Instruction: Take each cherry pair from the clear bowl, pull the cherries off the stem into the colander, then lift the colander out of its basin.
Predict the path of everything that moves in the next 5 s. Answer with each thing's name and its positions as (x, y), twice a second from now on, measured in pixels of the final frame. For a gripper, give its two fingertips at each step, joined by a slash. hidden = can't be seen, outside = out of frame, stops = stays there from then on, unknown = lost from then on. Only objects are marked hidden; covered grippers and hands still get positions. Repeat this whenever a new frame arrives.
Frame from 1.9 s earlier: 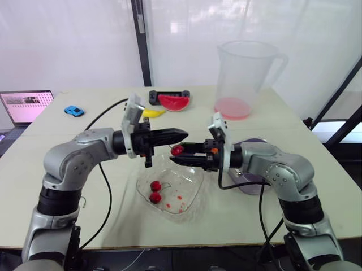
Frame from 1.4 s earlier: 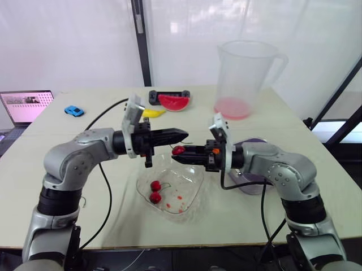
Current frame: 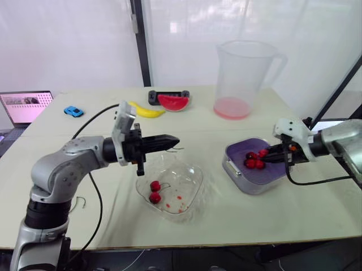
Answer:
red cherry: (264, 154) (263, 175) (269, 177) (270, 177) (271, 177) (271, 177) (271, 177) (271, 177) (269, 176) (267, 175) (266, 174)
green cherry stem: (173, 149) (171, 150) (170, 150) (115, 176) (76, 199) (71, 207) (70, 209) (69, 209) (67, 210) (66, 211) (64, 212)
left gripper: (179, 139)/(180, 141) (177, 141)/(178, 142) (176, 141)/(177, 142) (120, 166)/(120, 168) (81, 189)/(81, 190) (75, 199)/(76, 200) (63, 197)/(77, 199) (95, 167)/(100, 183) (112, 157)/(116, 178) (113, 157)/(118, 179) (112, 159)/(117, 181)
right gripper: (264, 150)/(260, 159) (257, 154)/(260, 178) (261, 142)/(260, 162) (248, 134)/(251, 156) (231, 135)/(238, 160) (228, 135)/(234, 161) (227, 137)/(232, 163) (227, 144)/(230, 169) (211, 144)/(207, 167) (189, 159)/(181, 179) (167, 178)/(156, 194)

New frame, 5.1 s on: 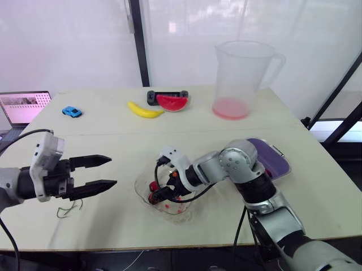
red cherry: (154, 199) (153, 199) (154, 198) (159, 193) (165, 193) (169, 195) (170, 193) (170, 193) (171, 192) (177, 185) (182, 145)
red cherry: (156, 186) (154, 186) (154, 186) (158, 186) (161, 187) (162, 186) (163, 184) (163, 184) (163, 184) (170, 183) (170, 140)
green cherry stem: (165, 186) hidden hidden hidden hidden hidden (171, 181) (171, 180) (171, 180) (176, 175) (176, 131)
left gripper: (112, 159)/(117, 182) (110, 159)/(116, 181) (111, 160)/(117, 181) (112, 159)/(117, 180) (115, 158)/(120, 179) (119, 157)/(124, 178) (123, 157)/(128, 178) (124, 157)/(129, 178) (123, 158)/(127, 178) (123, 156)/(127, 177) (122, 126)/(130, 140)
right gripper: (162, 182)/(151, 198) (161, 178)/(152, 195) (158, 190)/(150, 200) (161, 186)/(154, 198) (165, 186)/(163, 197) (169, 184)/(170, 197) (173, 160)/(165, 183) (174, 178)/(162, 198) (173, 186)/(166, 196) (178, 179)/(174, 191) (181, 139)/(180, 150)

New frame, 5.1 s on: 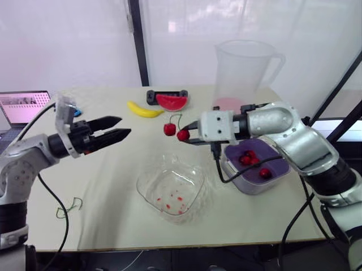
red cherry: (183, 135) (187, 157) (185, 161) (185, 160) (185, 160) (185, 160) (185, 160) (182, 157) (178, 153) stops
red cherry: (170, 129) (174, 158) (171, 164) (171, 162) (171, 162) (171, 163) (171, 162) (169, 160) (165, 157) stops
green cherry stem: (176, 120) (176, 145) (174, 150) (174, 150) (174, 150) (174, 150) (173, 150) (170, 148) (165, 145) stops
left gripper: (122, 119)/(131, 130) (153, 126)/(160, 143) (174, 134)/(181, 152) (179, 143)/(182, 150) (179, 143)/(182, 150) (179, 141)/(183, 150) (182, 142)/(184, 147) (180, 141)/(181, 142) (175, 137)/(175, 139) stops
right gripper: (182, 129)/(182, 141) (184, 151)/(189, 162) (182, 155)/(188, 166) (181, 155)/(187, 165) (181, 155)/(187, 165) (181, 155)/(187, 165) (181, 155)/(187, 165) (186, 140)/(188, 159) (192, 126)/(188, 153) (189, 141)/(183, 159) (181, 145)/(177, 159)

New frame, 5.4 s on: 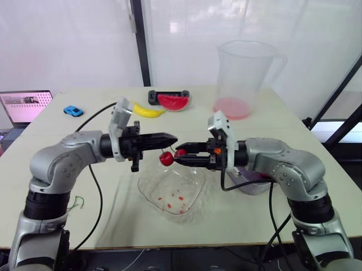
red cherry: (181, 155) (182, 155) (182, 155) (191, 153) (214, 146) (238, 145) (258, 163) (256, 169) stops
red cherry: (166, 159) (167, 159) (167, 158) (167, 158) (168, 158) (168, 159) (167, 163) (165, 161) (166, 153) (170, 150) (173, 149)
green cherry stem: (167, 146) (167, 146) (167, 146) (168, 146) (170, 146) (171, 148) (170, 152) (168, 149) (169, 141) (172, 138) (175, 139)
left gripper: (177, 138)/(178, 140) (177, 138)/(178, 140) (178, 138)/(178, 140) (178, 138)/(178, 140) (178, 138)/(179, 139) (178, 138)/(179, 140) (177, 143)/(177, 145) (175, 141)/(175, 142) (175, 132)/(175, 134) (179, 129)/(179, 130) (182, 128)/(182, 130)
right gripper: (175, 148)/(173, 160) (176, 148)/(172, 164) (176, 148)/(172, 165) (186, 148)/(182, 158) (210, 141)/(206, 151) (234, 140)/(230, 149) (255, 156)/(252, 167) (259, 141)/(253, 158) (232, 121)/(226, 140) (181, 139)/(175, 160) (165, 142)/(160, 157)

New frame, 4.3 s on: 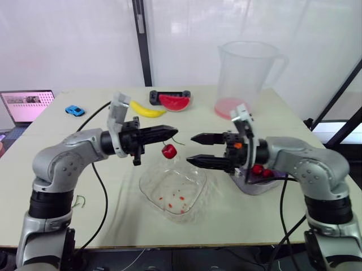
red cherry: (169, 151) (172, 149) (173, 149) (177, 153) (197, 164) (243, 153) (248, 158) (235, 162) (234, 160) (235, 160) (238, 160)
green cherry stem: (171, 139) (174, 137) (175, 140) (176, 140) (177, 140) (171, 145) (166, 148) (158, 151) (100, 171) (74, 203) (72, 204)
left gripper: (178, 130)/(178, 132) (180, 127)/(181, 129) (183, 130)/(183, 132) (183, 130)/(184, 132) (181, 130)/(182, 131) (175, 134)/(175, 135) (170, 137)/(170, 139) (161, 140)/(161, 142) (101, 161)/(101, 163) (75, 193)/(76, 195) (61, 194)/(77, 198)
right gripper: (191, 139)/(186, 159) (167, 139)/(159, 161) (164, 145)/(161, 153) (167, 150)/(165, 158) (190, 162)/(188, 169) (239, 149)/(235, 158) (254, 148)/(251, 166) (248, 133)/(250, 154) (243, 118)/(256, 138) (236, 129)/(247, 152) (238, 131)/(249, 153)

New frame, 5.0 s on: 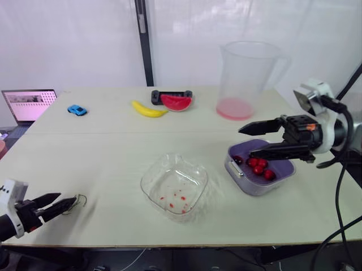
red cherry: (238, 160) (239, 161) (241, 161) (242, 161) (242, 160) (242, 160) (241, 157) (243, 157) hidden hidden (261, 148)
purple colander: (258, 164) (259, 165) (261, 165) (261, 166) (261, 166) (261, 166) (261, 162) (264, 161) (269, 157) (271, 154) (274, 152)
left gripper: (61, 194)/(77, 198) (99, 172)/(110, 184) (137, 150)/(142, 169) (159, 136)/(161, 158) (154, 138)/(158, 158) (149, 140)/(155, 160) (149, 139)/(155, 160) (152, 135)/(158, 156) (155, 134)/(161, 155) stops
right gripper: (238, 131)/(249, 153) (270, 154)/(269, 174) (302, 178)/(288, 196) (307, 173)/(287, 191) (264, 154)/(250, 173) (240, 158)/(231, 171) (238, 162)/(232, 169) (242, 162)/(235, 170) (247, 159)/(241, 168) (249, 157)/(243, 165) (251, 155)/(245, 163)

